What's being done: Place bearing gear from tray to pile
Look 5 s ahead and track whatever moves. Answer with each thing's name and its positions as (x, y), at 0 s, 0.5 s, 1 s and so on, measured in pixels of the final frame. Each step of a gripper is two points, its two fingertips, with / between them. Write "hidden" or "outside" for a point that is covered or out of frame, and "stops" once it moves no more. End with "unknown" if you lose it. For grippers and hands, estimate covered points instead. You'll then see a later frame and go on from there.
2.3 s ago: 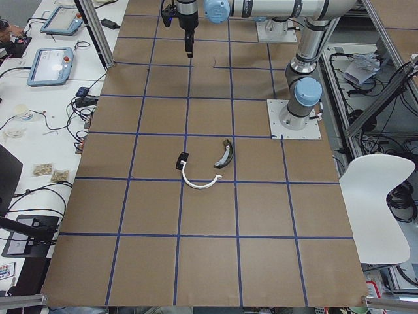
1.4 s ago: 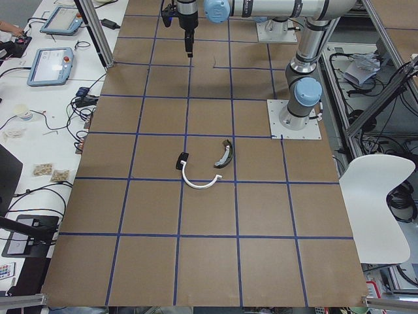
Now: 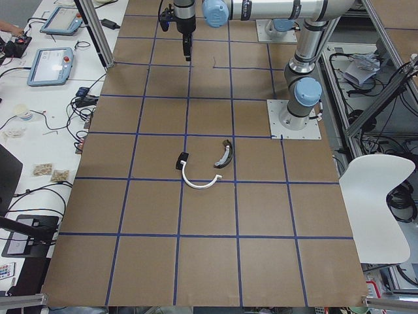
small black bearing gear: hidden hidden hidden (194, 74) (194, 74) (194, 74) (194, 74) (194, 74) (194, 74) (194, 75) (188, 82)
robot's left gripper: (189, 61)/(190, 48) (188, 63)/(188, 49) (187, 66)/(188, 53) (188, 70)/(188, 57) (190, 68)/(191, 56) (190, 69)/(192, 58) (191, 75)/(194, 64) (190, 78)/(193, 68) (191, 79)/(193, 71) (192, 78)/(193, 75) (189, 74)/(190, 71)
robot's right gripper: outside (196, 16)/(197, 14) (194, 47)/(194, 44) (191, 50)/(190, 42) (182, 15)/(182, 7) outside outside outside outside outside outside

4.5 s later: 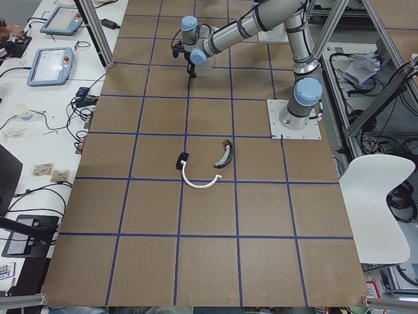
small black bearing gear: (194, 75) (188, 83) (181, 90) (182, 107) (190, 132) (196, 144) (201, 155) (200, 158) stops
small black bearing gear: hidden hidden hidden hidden hidden hidden hidden hidden (201, 13) (201, 28) (200, 41)
robot's left gripper: (192, 77)/(193, 75) (188, 74)/(189, 71) (178, 83)/(179, 80) (179, 107)/(180, 104) (187, 133)/(188, 130) (198, 154)/(199, 150) (199, 158)/(199, 154) (198, 157)/(198, 153) (197, 159)/(198, 146) (195, 157)/(196, 140) (186, 147)/(189, 129)
robot's right gripper: outside outside outside outside outside outside outside outside (202, 7)/(200, 5) (202, 35)/(200, 33) (201, 39)/(198, 36)

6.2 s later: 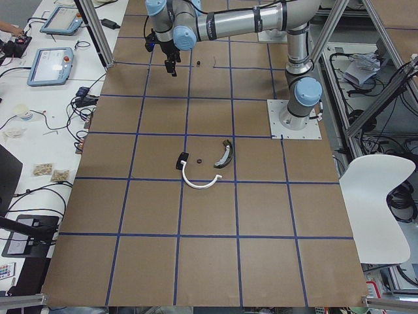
small black bearing gear: (199, 63) (199, 63) (199, 63) (199, 63) (198, 63) (197, 64) (188, 86) (180, 112) (189, 138) (195, 149) (200, 154)
robot's left gripper: (175, 77)/(179, 64) (187, 70)/(190, 58) (193, 67)/(194, 55) (196, 68)/(197, 57) (198, 69)/(199, 60) (198, 65)/(198, 63) (187, 71)/(188, 69) (181, 113)/(181, 111) (194, 147)/(194, 145) (198, 152)/(199, 149) (201, 155)/(201, 152)

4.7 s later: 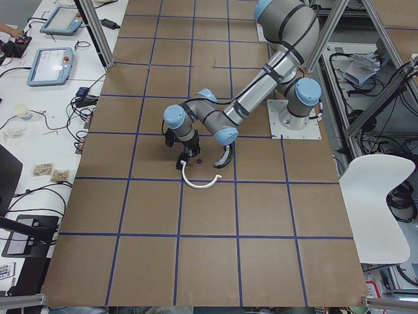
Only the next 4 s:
small black bearing gear: (197, 152) (202, 155) stops
robot's left gripper: (199, 152)/(199, 150) (202, 156)/(202, 154) (203, 159)/(203, 154) (200, 161)/(202, 146) (186, 143)/(189, 126) (168, 104)/(173, 89) (170, 67)/(174, 54) (184, 60)/(186, 47) (192, 62)/(193, 50)

